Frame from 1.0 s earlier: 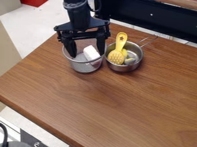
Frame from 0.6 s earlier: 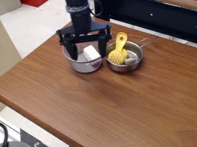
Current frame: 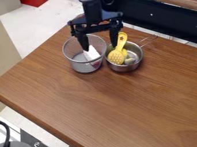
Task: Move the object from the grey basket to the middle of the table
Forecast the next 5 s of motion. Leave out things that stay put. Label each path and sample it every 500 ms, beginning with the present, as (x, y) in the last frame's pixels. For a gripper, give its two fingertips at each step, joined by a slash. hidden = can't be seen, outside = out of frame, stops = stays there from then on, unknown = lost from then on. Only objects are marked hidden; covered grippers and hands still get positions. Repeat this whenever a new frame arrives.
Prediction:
white and red toy sushi: (92, 56) (92, 56) (92, 56) (92, 56) (92, 56) (92, 56) (92, 56) (92, 56) (91, 57) (90, 44) (91, 32)
black robot gripper: (87, 51)/(115, 47) (82, 44)/(109, 38) (79, 43)/(103, 37) (76, 45)/(98, 37) (75, 53)/(96, 45) (76, 59)/(96, 51) (79, 60)/(97, 52) (82, 61)/(98, 53) (83, 61)/(98, 55) (84, 50)/(96, 43) (84, 39)/(99, 31)

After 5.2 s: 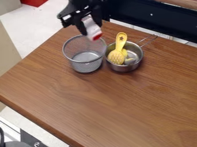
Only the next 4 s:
white and red toy sushi: (92, 28) (110, 61) (116, 88) (111, 100) (110, 105) (110, 107) stops
black robot gripper: (85, 35)/(100, 27) (101, 66)/(119, 62) (107, 90)/(125, 90) (102, 101)/(120, 103) (100, 106)/(120, 107) (100, 98)/(123, 98) (102, 84)/(128, 81) (104, 69)/(132, 63) (106, 60)/(135, 53)

